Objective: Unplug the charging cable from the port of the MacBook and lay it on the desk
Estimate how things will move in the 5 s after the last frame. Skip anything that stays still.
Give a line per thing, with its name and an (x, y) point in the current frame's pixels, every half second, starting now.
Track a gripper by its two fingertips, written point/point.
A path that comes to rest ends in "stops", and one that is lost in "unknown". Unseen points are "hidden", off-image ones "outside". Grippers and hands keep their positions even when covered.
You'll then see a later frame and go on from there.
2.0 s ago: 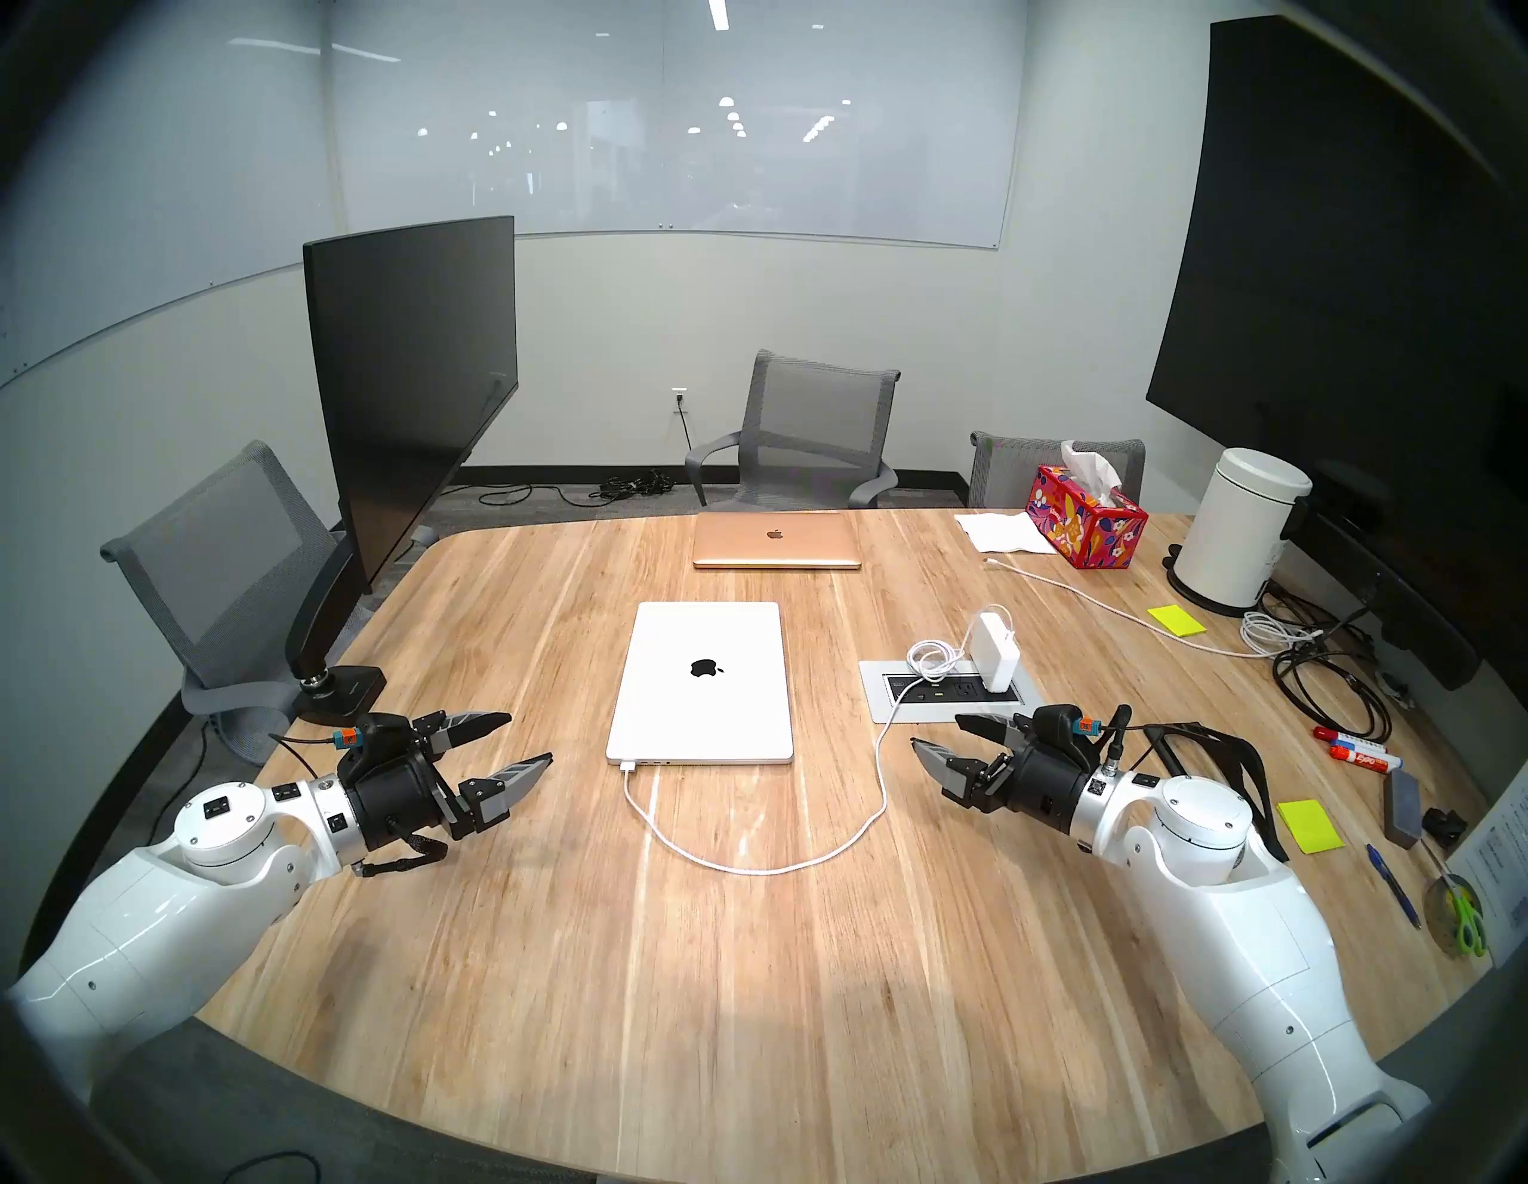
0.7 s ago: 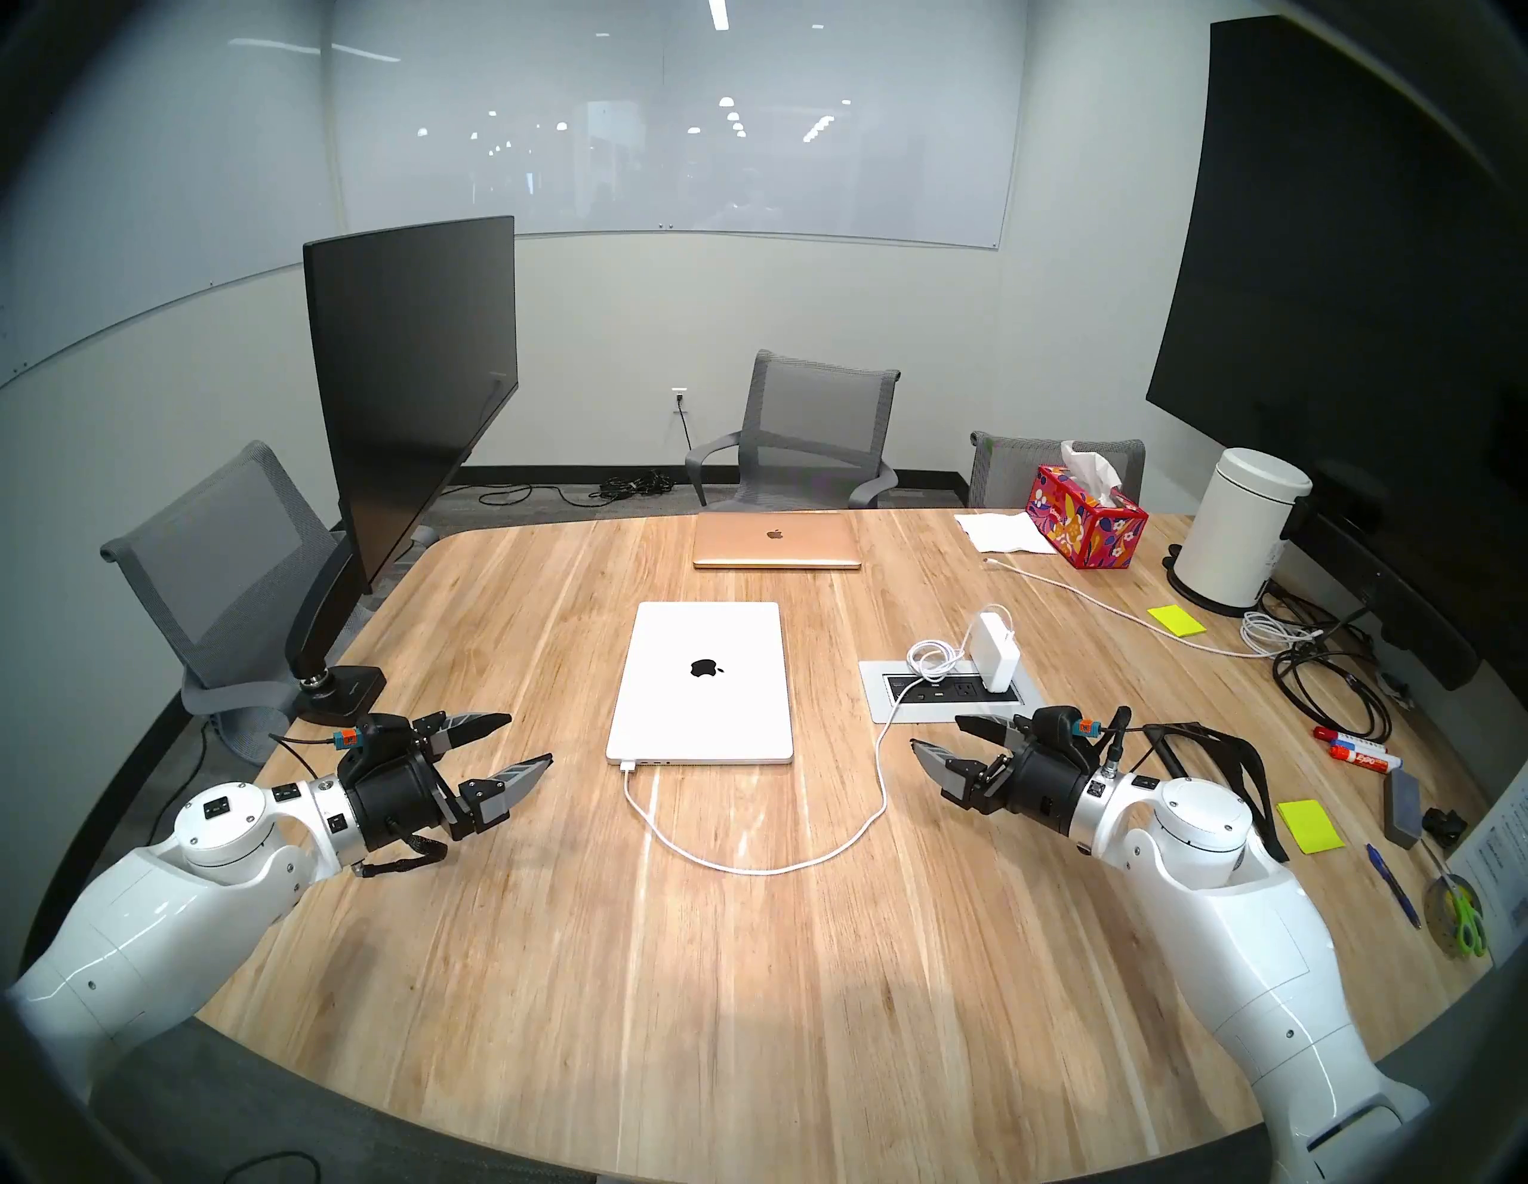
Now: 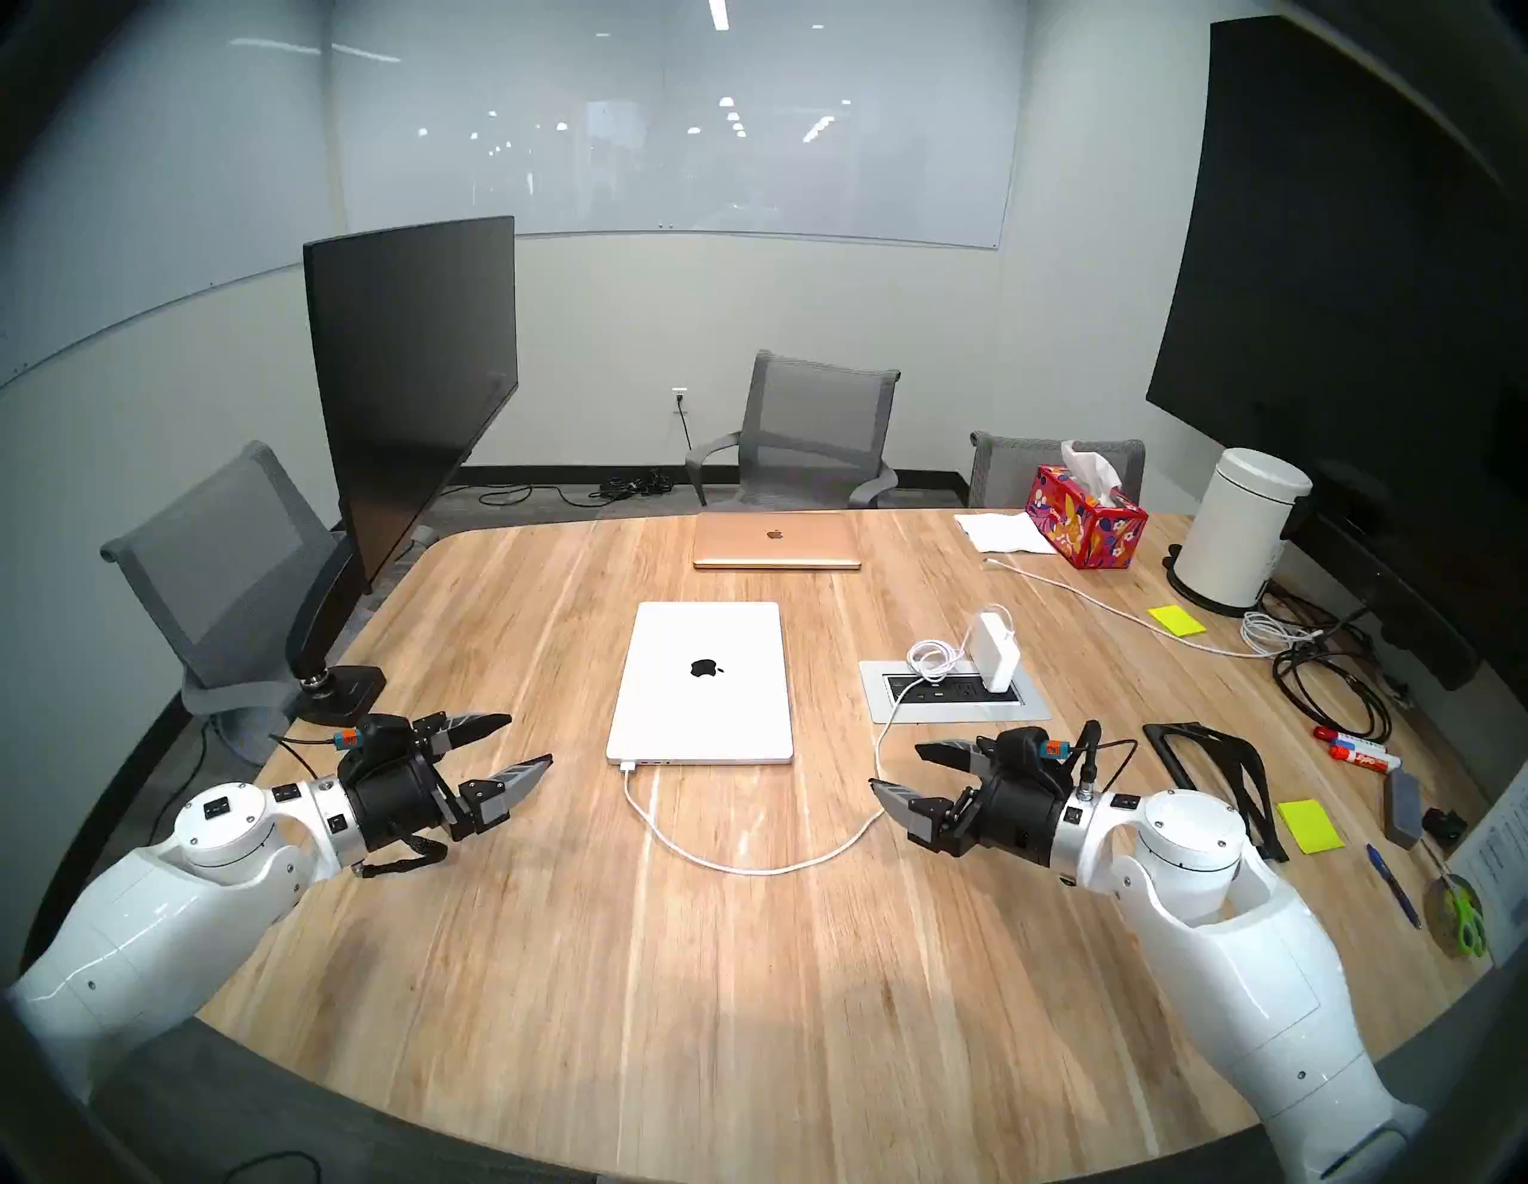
robot's right gripper: (914, 748)/(872, 783) (882, 770)/(839, 810) (833, 779)/(788, 823) (784, 790)/(735, 835) (742, 804)/(691, 853) (703, 819)/(652, 872) (686, 824)/(635, 878) (682, 821)/(633, 872) (669, 805)/(621, 856) (652, 821)/(631, 843) (657, 822)/(632, 849)

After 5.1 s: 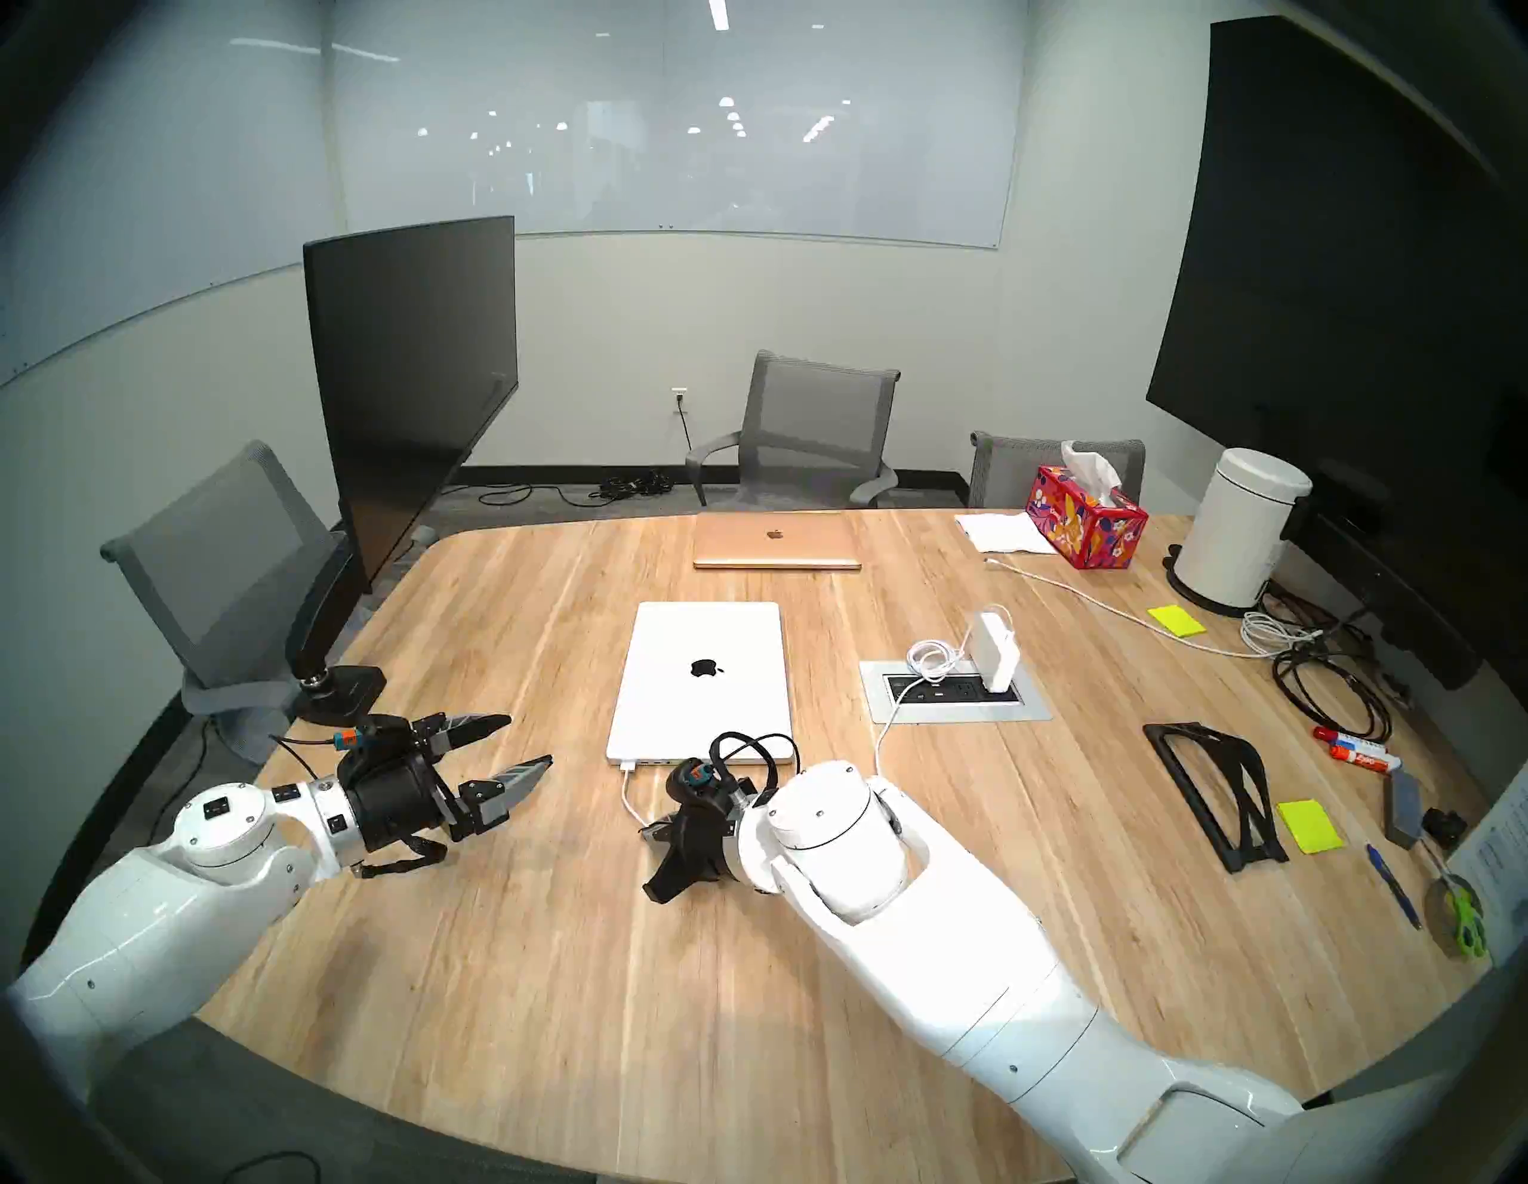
white charging cable: (840, 845) (843, 835) (839, 830) (841, 827) (872, 833) (908, 842) (934, 850) (955, 859) (955, 870) stops
robot's right gripper: (658, 822)/(638, 843) (654, 819)/(652, 821) (656, 813)/(654, 815) (659, 817)/(657, 819) (712, 830)/(710, 832) (783, 833)/(781, 834) (839, 859)/(838, 860) (854, 888)/(852, 890) (858, 892)/(852, 900) (873, 866)/(853, 895) (913, 799)/(892, 821)

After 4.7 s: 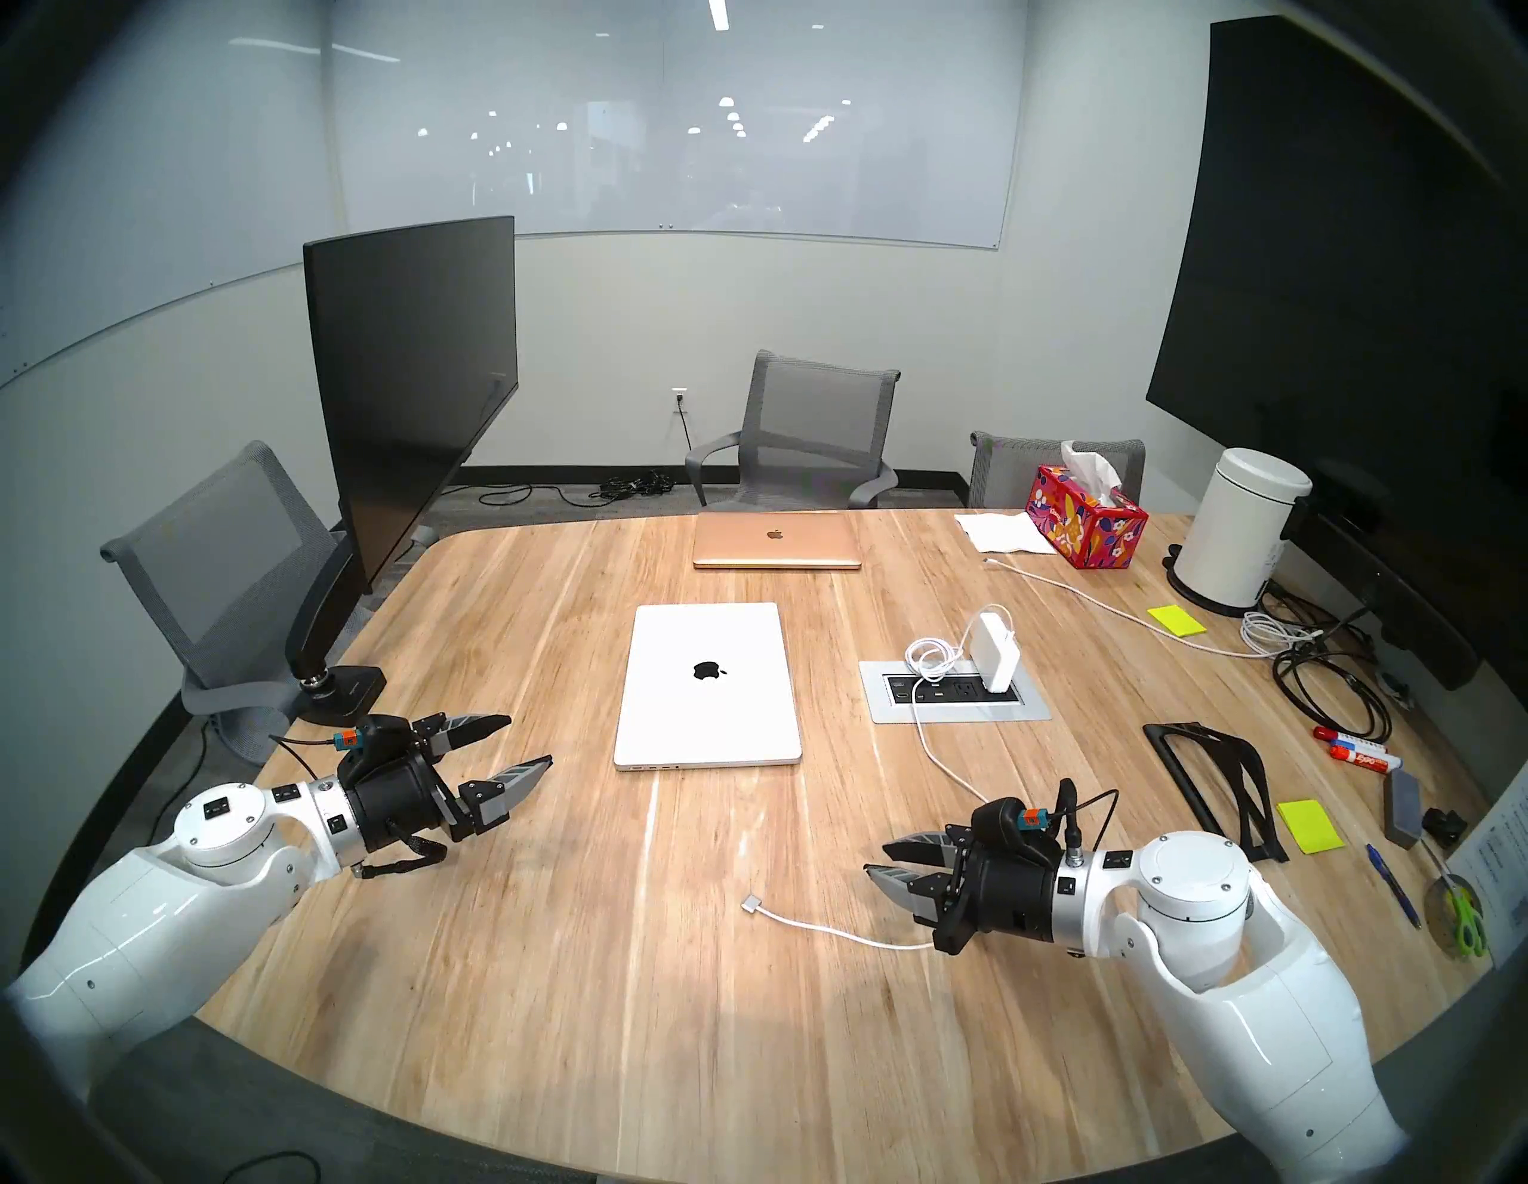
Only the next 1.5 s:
robot's right gripper: (884, 846)/(865, 872) (930, 769)/(902, 792) (964, 724)/(911, 744) (955, 724)/(898, 746)

